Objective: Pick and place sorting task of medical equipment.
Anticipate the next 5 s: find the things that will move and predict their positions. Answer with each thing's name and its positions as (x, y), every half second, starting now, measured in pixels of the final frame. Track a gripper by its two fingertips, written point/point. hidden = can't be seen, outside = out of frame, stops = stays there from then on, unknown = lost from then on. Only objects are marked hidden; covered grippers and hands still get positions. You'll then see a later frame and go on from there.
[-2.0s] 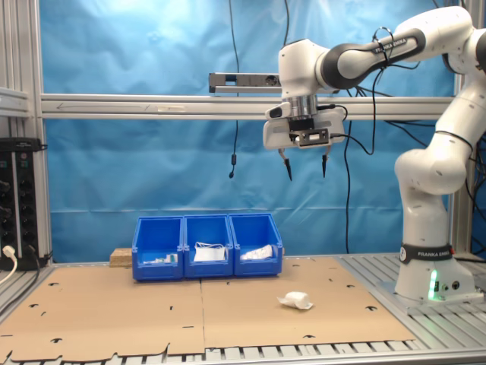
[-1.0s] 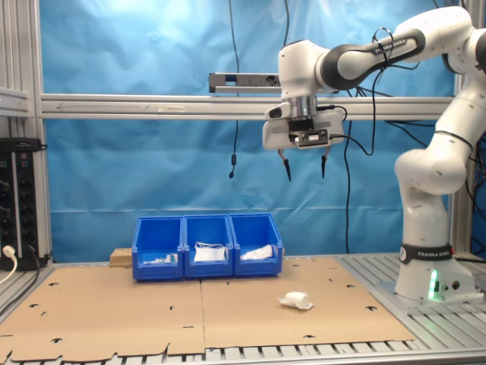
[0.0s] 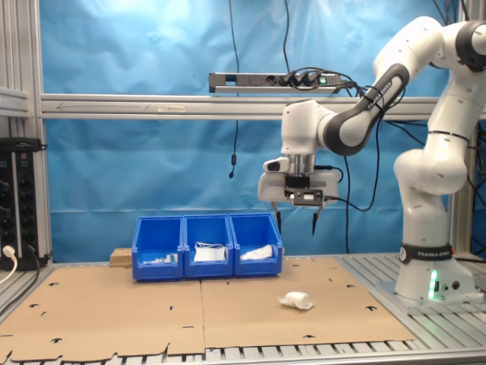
gripper: (281, 233)/(312, 235) (282, 260)/(313, 261) (282, 281)/(313, 283) (290, 297)/(320, 298) (283, 301)/(314, 303) (277, 298)/(308, 302) (275, 296)/(305, 300) (277, 298)/(306, 302) stops

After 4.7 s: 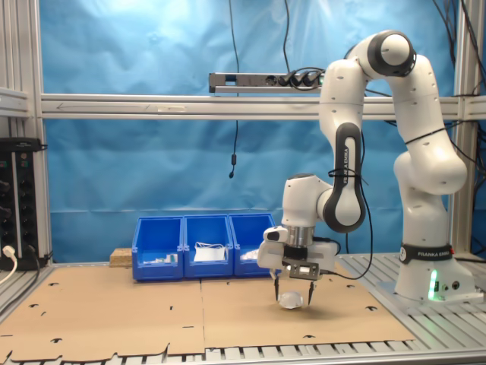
white wrapped bandage roll: (291, 300) (291, 300) (291, 300) (291, 299) (291, 296) (290, 286) (289, 277) (287, 242) (283, 209) (279, 195) (273, 197)
gripper: (278, 299)/(308, 303) (278, 299)/(308, 303) (278, 299)/(308, 303) (278, 299)/(308, 303) (284, 300)/(302, 302) (291, 300)/(295, 301) (289, 287)/(293, 287) (289, 252)/(293, 252) (287, 215)/(291, 214) (286, 197)/(290, 196) (279, 203)/(282, 203)

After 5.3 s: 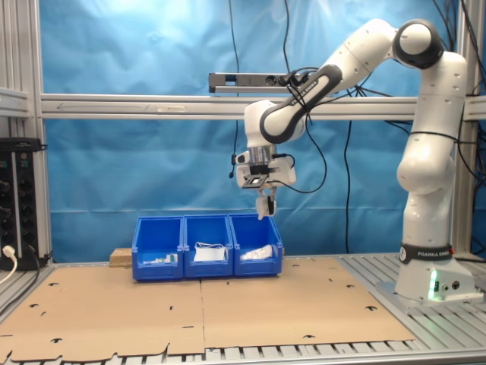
white wrapped bandage roll: (264, 207) (248, 214) (242, 217) (247, 217) (248, 217) (249, 217) (250, 217) (250, 217) (250, 217) (251, 237) (250, 248)
gripper: (270, 213)/(273, 213) (251, 221)/(254, 222) (245, 225)/(248, 225) (251, 224)/(253, 224) (252, 223)/(254, 224) (252, 223)/(254, 223) (253, 223)/(256, 224) (254, 224)/(256, 224) (254, 224)/(256, 224) (254, 224)/(256, 224) (248, 223)/(261, 225)

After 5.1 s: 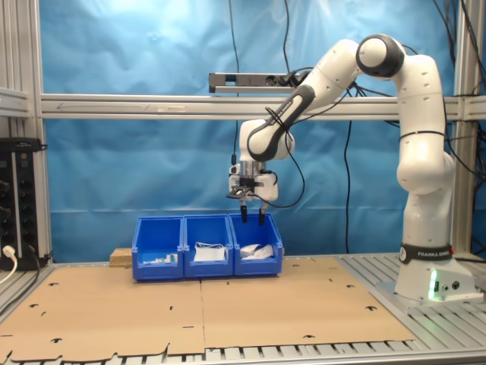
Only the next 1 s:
gripper: (248, 222)/(260, 225) (228, 199)/(247, 205) (212, 181)/(235, 189)

